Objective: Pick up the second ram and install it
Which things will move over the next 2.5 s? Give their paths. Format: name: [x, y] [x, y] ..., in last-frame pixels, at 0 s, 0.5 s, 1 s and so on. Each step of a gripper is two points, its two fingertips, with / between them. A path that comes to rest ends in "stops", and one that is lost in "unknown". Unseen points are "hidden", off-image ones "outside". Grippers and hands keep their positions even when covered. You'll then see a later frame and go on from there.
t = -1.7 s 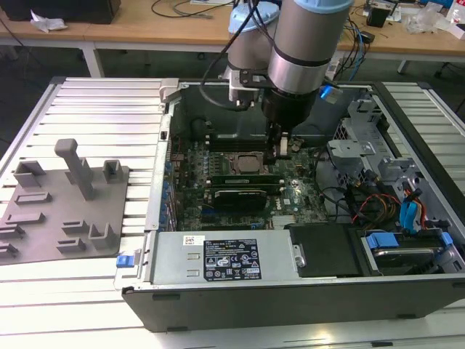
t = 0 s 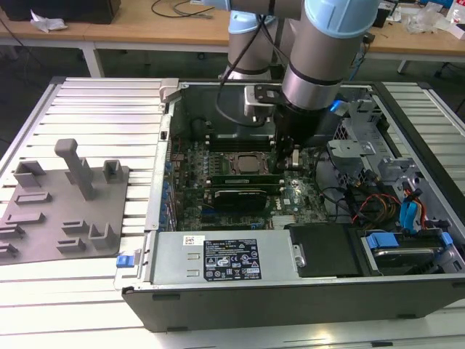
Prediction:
robot gripper: [278, 174]/[278, 169] [276, 178]/[276, 174] [267, 179]/[267, 175] [253, 178]/[253, 174] [239, 179]/[239, 174] [229, 180]/[229, 176]

